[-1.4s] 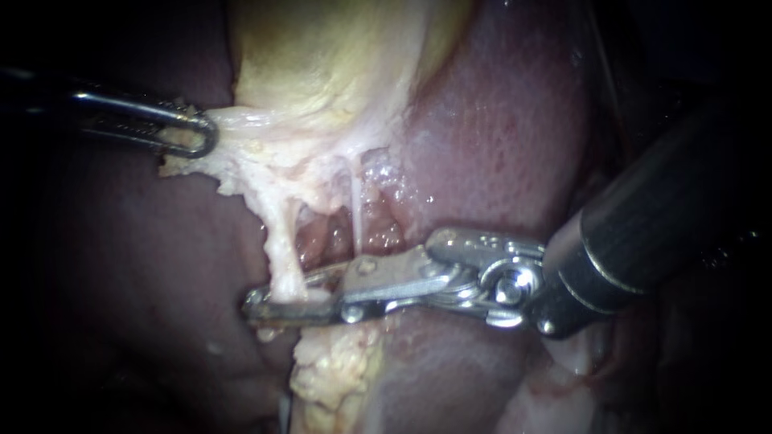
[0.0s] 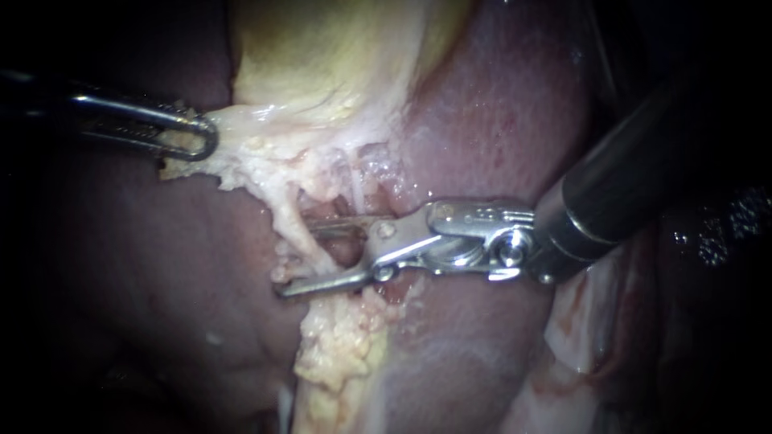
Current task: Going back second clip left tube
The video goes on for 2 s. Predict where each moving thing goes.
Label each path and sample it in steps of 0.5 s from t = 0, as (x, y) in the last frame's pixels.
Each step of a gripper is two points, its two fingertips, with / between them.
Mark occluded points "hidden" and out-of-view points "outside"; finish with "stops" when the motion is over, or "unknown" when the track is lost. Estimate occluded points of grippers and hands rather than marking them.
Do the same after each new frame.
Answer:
white surgical clip: (305, 265) (300, 283) stops
right gripper: (285, 229)/(277, 292) (285, 249)/(278, 318) (303, 254)/(298, 324) (403, 248)/(403, 322) (450, 217)/(450, 294)

